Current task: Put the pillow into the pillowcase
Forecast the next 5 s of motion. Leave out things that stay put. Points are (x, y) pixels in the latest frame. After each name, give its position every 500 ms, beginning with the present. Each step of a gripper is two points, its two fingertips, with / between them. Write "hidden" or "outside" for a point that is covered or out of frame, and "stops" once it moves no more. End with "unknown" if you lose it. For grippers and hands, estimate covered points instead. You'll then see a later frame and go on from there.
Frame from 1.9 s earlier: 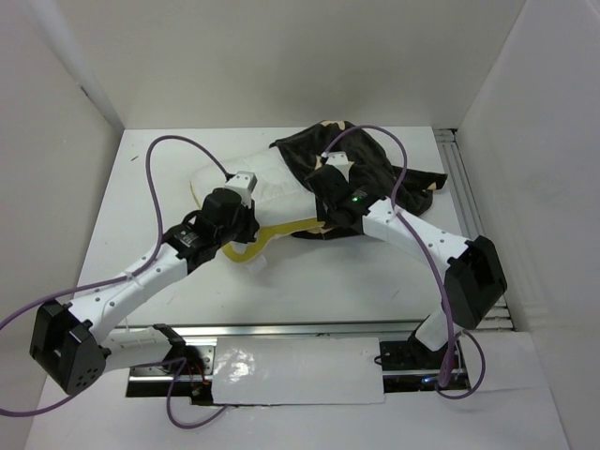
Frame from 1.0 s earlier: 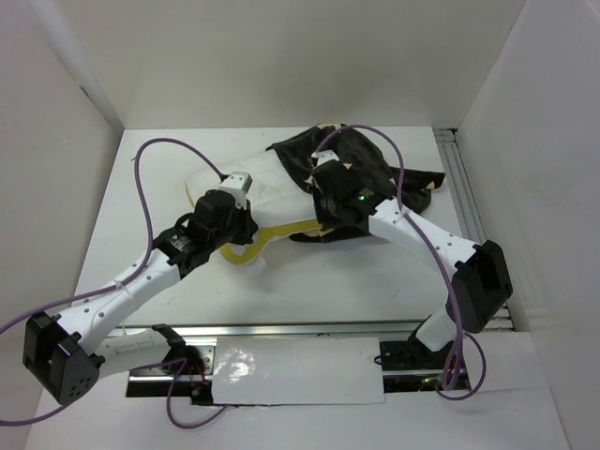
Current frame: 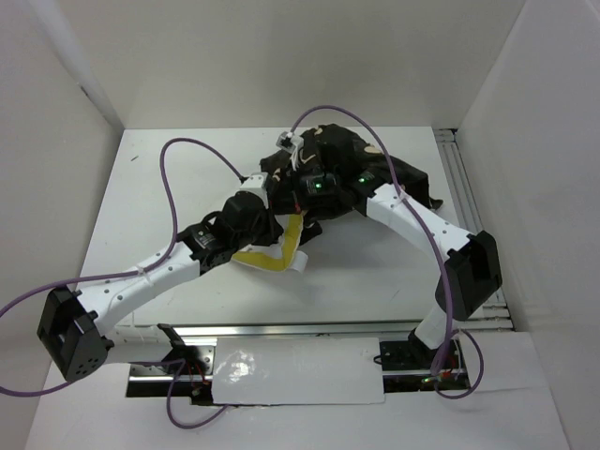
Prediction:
white pillow with yellow band: (298, 210) (282, 223) (279, 227) (280, 227) (281, 226) (285, 228) (287, 229) (289, 217) (282, 204) (289, 220) (294, 230)
black pillowcase with beige flowers: (347, 178) (349, 192) (347, 194) (347, 195) (347, 195) (353, 192) (356, 191) (345, 187) (317, 165) (336, 188) (358, 207)
robot's left gripper: (281, 228)/(281, 228) (266, 253)/(281, 256) (241, 233)/(274, 227) (214, 215)/(238, 196) (242, 217)/(242, 216) (244, 211)/(245, 211) (245, 213)/(246, 213) (247, 173)/(247, 173) (247, 164)/(247, 164) (249, 180)/(249, 179) (267, 189)/(267, 189)
robot's right gripper: (264, 209)/(264, 209) (278, 246)/(293, 226) (290, 194)/(321, 184) (284, 180)/(315, 170) (281, 179)/(311, 168) (280, 178)/(302, 170) (297, 167)/(297, 167) (250, 147)/(250, 147) (231, 147)/(231, 147) (243, 149)/(243, 149) (253, 158)/(273, 155)

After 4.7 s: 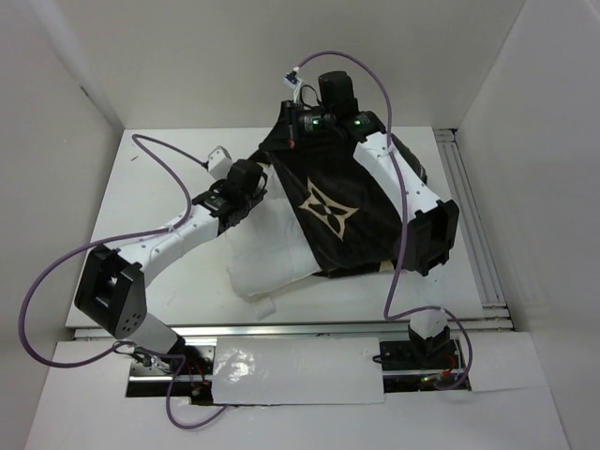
white pillow with yellow band: (292, 230) (295, 230) (296, 230) (296, 230) (297, 228) (286, 224) (244, 187) (237, 183) (246, 206) (246, 212) (246, 211)
black pillowcase with beige flowers: (349, 202) (364, 211) (377, 218) (377, 217) (377, 216) (367, 216) (308, 167) (280, 156) (279, 177) (279, 163) (279, 163)
robot's left gripper: (256, 189)/(256, 189) (263, 193)/(272, 187) (233, 213)/(261, 198) (228, 257)/(255, 244) (258, 249)/(258, 249) (241, 237)/(241, 237) (215, 198)/(215, 198) (235, 194)/(235, 193) (241, 213)/(241, 213) (231, 251)/(231, 251) (234, 250)/(234, 250)
robot's right gripper: (258, 148)/(258, 148) (259, 170)/(282, 165) (308, 186)/(340, 183) (327, 219)/(359, 215) (319, 224)/(347, 219) (292, 217)/(292, 217) (223, 145)/(223, 145) (225, 190)/(225, 190) (224, 208)/(233, 202) (281, 213)/(312, 204) (308, 217)/(334, 209)

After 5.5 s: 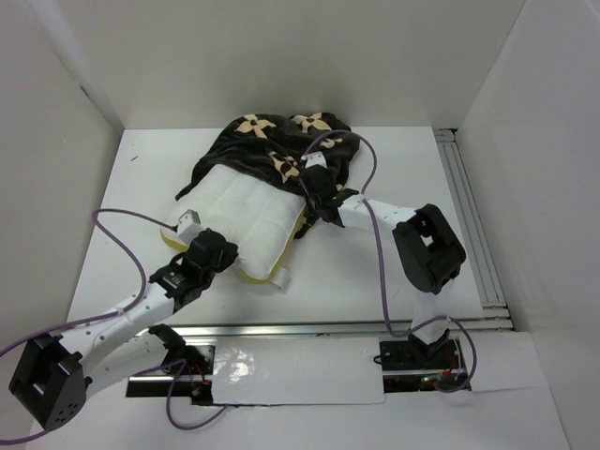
white pillow with yellow band: (247, 209) (261, 203) (279, 201) (309, 213) (304, 226) (296, 235) (305, 248) stops
black pillowcase with beige flowers: (279, 163) (310, 176) (343, 199) (381, 249) (378, 234) (382, 231) (386, 239) stops
robot's left gripper: (233, 245)/(233, 245) (254, 209)/(255, 209) (243, 187)/(243, 187) (274, 206)/(274, 206) (269, 246)/(269, 246) (264, 239)/(265, 239) (270, 258)/(278, 257) (240, 256)/(270, 245) (259, 182)/(288, 175) (267, 204)/(291, 208) (288, 213)/(288, 213)
robot's right gripper: (316, 201)/(316, 201) (282, 176)/(282, 176) (247, 211)/(247, 211) (276, 234)/(276, 234) (269, 221)/(269, 221) (284, 236)/(284, 236) (290, 264)/(302, 252) (298, 226)/(327, 210) (321, 195)/(356, 188) (317, 177)/(349, 172) (318, 190)/(336, 186)

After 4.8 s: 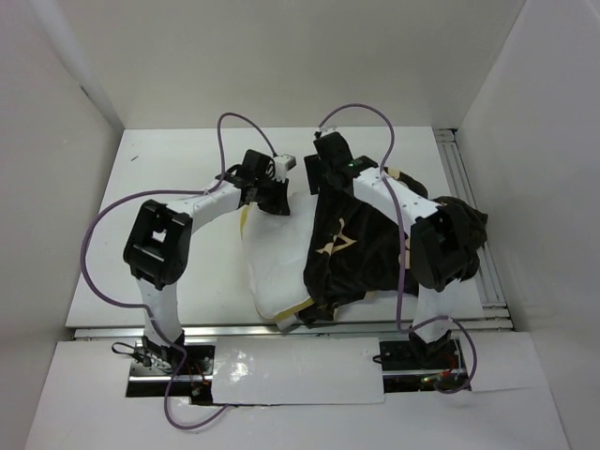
white pillow with yellow band: (306, 251) (303, 251) (297, 241) (291, 228) (295, 228) (303, 240) (301, 239) (301, 238) (300, 236) (299, 231) (308, 218)
black pillowcase with beige flowers: (386, 241) (384, 240) (361, 221) (318, 187) (315, 179) (339, 195) (338, 193) (337, 189) (337, 187) (337, 183) (351, 179)
robot's left gripper: (288, 213)/(288, 213) (284, 210)/(284, 210) (280, 191)/(280, 191) (269, 186)/(269, 186) (268, 189)/(268, 189) (267, 200)/(281, 194) (244, 227)/(272, 217) (250, 286)/(278, 284) (276, 298)/(303, 298) (299, 278)/(300, 278) (296, 204)/(297, 203)
robot's right gripper: (316, 186)/(339, 181) (325, 184)/(325, 184) (268, 147)/(268, 147) (242, 173)/(242, 173) (241, 181)/(241, 181) (268, 172)/(272, 171) (274, 180)/(296, 174) (327, 224)/(354, 219) (335, 252)/(348, 249) (333, 248)/(333, 248) (306, 197)/(306, 197)

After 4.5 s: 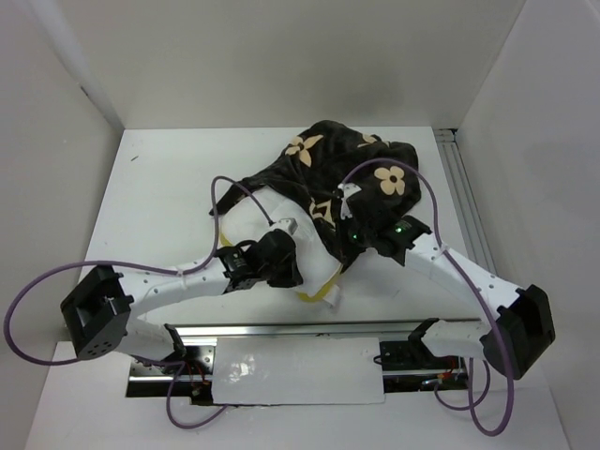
white pillow with yellow band: (299, 231) (309, 218) (318, 206) (326, 195) (323, 199) (323, 199) (325, 200) (325, 195) (324, 186) (306, 172) (297, 189)
black pillowcase with beige flowers: (337, 183) (351, 179) (364, 176) (375, 172) (373, 172) (373, 172) (374, 172) (366, 170) (348, 164) (308, 177) (283, 171)
robot's left gripper: (299, 278)/(300, 278) (296, 203)/(297, 203) (317, 194)/(317, 194) (308, 240)/(319, 236) (263, 256)/(292, 246) (249, 210)/(274, 193) (274, 209)/(281, 203) (282, 200)/(283, 200) (287, 179)/(288, 179) (291, 162)/(292, 161) (266, 199)/(266, 198)
robot's right gripper: (333, 248)/(333, 248) (306, 197)/(306, 197) (311, 201)/(311, 201) (307, 221)/(309, 220) (304, 218)/(333, 207) (294, 164)/(318, 156) (305, 169)/(315, 164) (313, 158)/(313, 158) (270, 136)/(270, 136) (257, 143)/(257, 143) (261, 175)/(261, 175)

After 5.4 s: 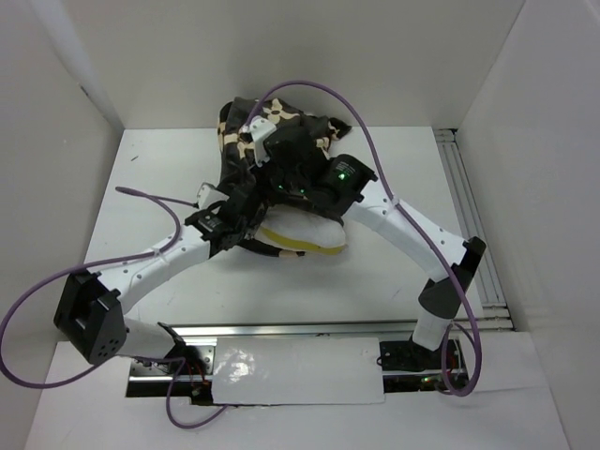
white pillow with yellow band: (289, 202) (282, 204) (282, 204) (282, 206) (292, 214) (303, 225) (302, 230) (307, 221) (319, 200) (330, 194) (337, 193)
black pillowcase with beige flowers: (278, 164) (278, 164) (277, 164) (278, 165) (317, 189) (362, 218) (367, 222) (370, 219) (374, 212) (378, 211) (383, 209)
robot's left gripper: (257, 215)/(257, 214) (235, 242)/(255, 224) (232, 244)/(262, 240) (233, 246)/(260, 240) (247, 229)/(247, 229) (239, 207)/(249, 203) (186, 225)/(212, 207) (176, 244)/(201, 223) (219, 234)/(242, 222) (272, 216)/(295, 213) (296, 226)/(317, 223)
robot's right gripper: (256, 190)/(256, 190) (227, 188)/(254, 166) (272, 165)/(303, 154) (307, 176)/(329, 175) (334, 204)/(334, 204) (322, 227)/(353, 222) (243, 226)/(271, 205) (264, 217)/(264, 217) (292, 163)/(292, 163) (300, 161)/(300, 161) (305, 154)/(306, 154)

